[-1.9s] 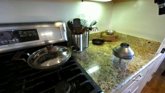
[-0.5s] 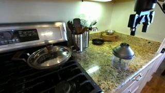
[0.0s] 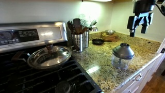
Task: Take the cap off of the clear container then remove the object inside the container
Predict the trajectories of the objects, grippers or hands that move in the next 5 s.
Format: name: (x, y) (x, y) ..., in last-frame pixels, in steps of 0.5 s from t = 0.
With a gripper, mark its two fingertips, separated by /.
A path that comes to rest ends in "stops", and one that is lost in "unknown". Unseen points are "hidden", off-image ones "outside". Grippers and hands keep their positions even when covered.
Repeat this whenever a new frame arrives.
gray conical cap: (123, 52) (123, 52) (123, 52) (123, 52) (123, 52) (123, 51) (123, 51) (121, 45) (117, 41) (109, 44) (103, 52)
gripper: (142, 33)/(132, 36) (136, 38)/(126, 41) (132, 42)/(123, 44) (131, 44)/(122, 46) (129, 46)/(123, 47) (128, 45)/(122, 46) (128, 45)/(123, 46) (128, 39)/(123, 41) (121, 33)/(116, 35) (114, 36)/(109, 38) (106, 45)/(101, 48)

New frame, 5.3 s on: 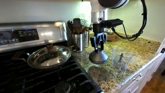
gray conical cap: (98, 57) (98, 60) stops
gripper: (102, 50)/(97, 52) (101, 54)/(96, 57) (101, 55)/(96, 57) (102, 50)/(95, 54) (109, 42)/(100, 45) (118, 40)/(109, 43) (126, 46)/(116, 48) (128, 52)/(117, 53) (127, 54)/(117, 54) (128, 54)/(117, 55) (127, 56)/(119, 56)

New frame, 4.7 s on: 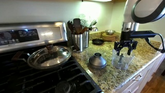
gray chopper blade: (121, 59) (121, 59) (121, 59) (121, 56) (120, 53) (120, 50) (118, 51) (117, 52) (114, 55) (111, 64) (109, 67)
gripper: (128, 54)/(118, 55) (127, 57)/(119, 57) (124, 57)/(120, 58) (123, 57)/(120, 57) (121, 52)/(118, 53) (123, 47)/(119, 48) (124, 40)/(120, 41) (120, 42)/(116, 44) (115, 54)/(112, 56) (112, 62)/(108, 64) (110, 65)/(107, 67)

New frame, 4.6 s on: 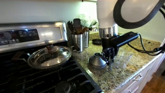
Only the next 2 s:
gripper: (111, 63)/(108, 65) (110, 65)/(106, 67) (110, 61)/(103, 65) (114, 49)/(103, 53) (120, 42)/(109, 45)

